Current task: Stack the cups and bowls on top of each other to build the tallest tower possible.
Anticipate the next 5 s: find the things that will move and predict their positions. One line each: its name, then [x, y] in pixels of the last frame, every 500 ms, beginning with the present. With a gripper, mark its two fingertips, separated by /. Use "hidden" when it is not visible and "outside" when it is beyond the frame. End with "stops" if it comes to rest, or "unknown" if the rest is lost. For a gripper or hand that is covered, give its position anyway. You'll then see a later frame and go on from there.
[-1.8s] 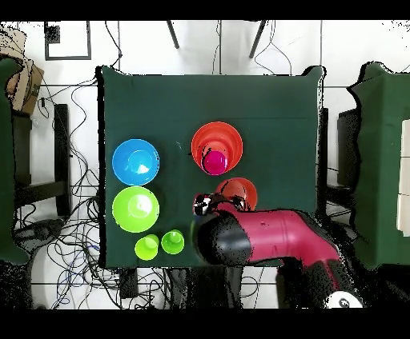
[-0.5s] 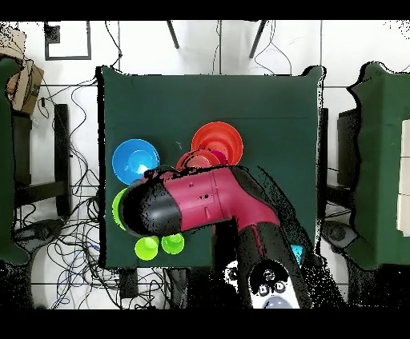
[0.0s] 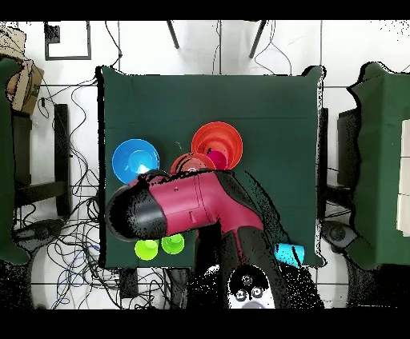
small red bowl: [193, 174] [206, 184] [213, 189] [218, 192] [222, 188] [222, 182] [221, 176] [221, 172] [221, 171] [219, 173] [218, 175]
gripper: [177, 174]/[177, 174] [190, 182]/[190, 182] [199, 188]/[199, 188] [204, 188]/[204, 188] [206, 183]/[206, 183] [206, 178]/[206, 178] [204, 172]/[204, 172] [204, 168]/[204, 168] [205, 167]/[205, 167] [204, 169]/[204, 169] [203, 171]/[203, 171]

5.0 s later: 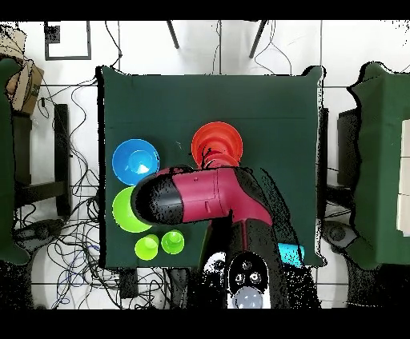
small red bowl: [218, 175] [217, 176] [216, 174] [215, 170] [216, 168] [216, 168] [216, 168] [216, 168] [216, 168] [216, 166] [216, 164]
gripper: [203, 171]/[203, 171] [202, 172]/[202, 172] [201, 169]/[201, 169] [202, 165]/[202, 165] [202, 162]/[202, 162] [202, 162]/[202, 162] [203, 161]/[203, 161] [203, 160]/[203, 160] [203, 159]/[203, 159] [204, 158]/[204, 158] [203, 155]/[203, 155]

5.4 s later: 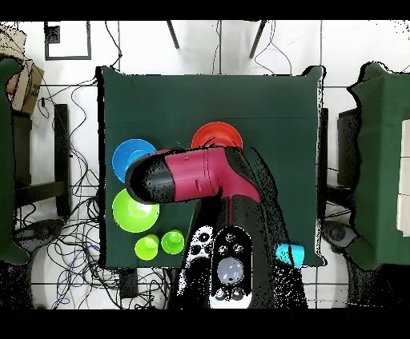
small red bowl: [215, 163] [215, 164] [213, 164] [213, 166] [213, 166] [213, 166] [213, 166] [213, 166] [213, 166] [214, 168] [216, 175]
small red bowl: [216, 152] [216, 152] [216, 152] [216, 152] [216, 152] [216, 152] [216, 152] [216, 152] [216, 152] [216, 153] [212, 161]
gripper: [202, 154]/[202, 154] [201, 158]/[201, 158] [200, 160]/[200, 160] [201, 161]/[201, 161] [202, 161]/[202, 161] [201, 161]/[201, 161] [201, 161]/[201, 161] [201, 161]/[201, 161] [200, 160]/[200, 160] [200, 162]/[200, 162] [194, 162]/[207, 163]

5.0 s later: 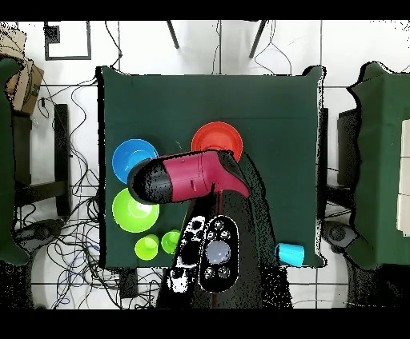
small red bowl: [216, 175] [218, 179] [221, 182] stops
small red bowl: [212, 161] hidden hidden hidden hidden hidden hidden hidden hidden [189, 175] [189, 175]
pink cup: hidden hidden hidden hidden hidden [193, 215] [204, 228] hidden hidden hidden hidden
yellow cup: hidden [222, 161] [220, 160] [219, 160] [217, 160] [213, 158] [204, 154] [206, 149] [209, 136] [225, 136] [223, 139]
gripper: [194, 162]/[207, 163] [194, 162]/[207, 163] [194, 162]/[207, 162] [194, 162]/[207, 162] [200, 162]/[201, 162] [205, 161]/[205, 161] [207, 161]/[207, 161] [207, 161]/[207, 161] [200, 155]/[214, 156] [227, 158]/[241, 161] [250, 181]/[252, 181]

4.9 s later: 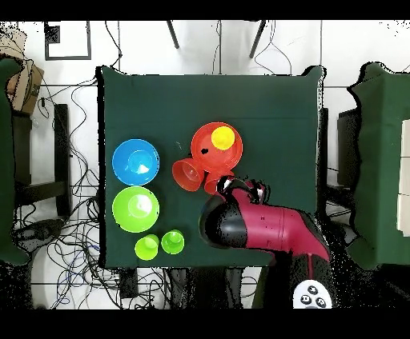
pink cup: hidden hidden hidden [286, 225] [288, 221] [289, 217] stops
gripper: [246, 178]/[254, 180] [252, 182]/[264, 185] [271, 189]/[274, 191] [263, 194]/[267, 195] [255, 195]/[260, 197] [249, 191]/[252, 192] [244, 190]/[244, 190] [230, 186]/[240, 189] [242, 187]/[242, 187] [244, 181]/[244, 181] [242, 178]/[242, 178]

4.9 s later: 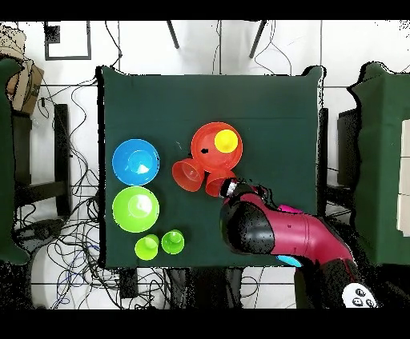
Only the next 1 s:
gripper: [242, 178]/[242, 178] [233, 175]/[246, 179] [233, 178]/[246, 181]

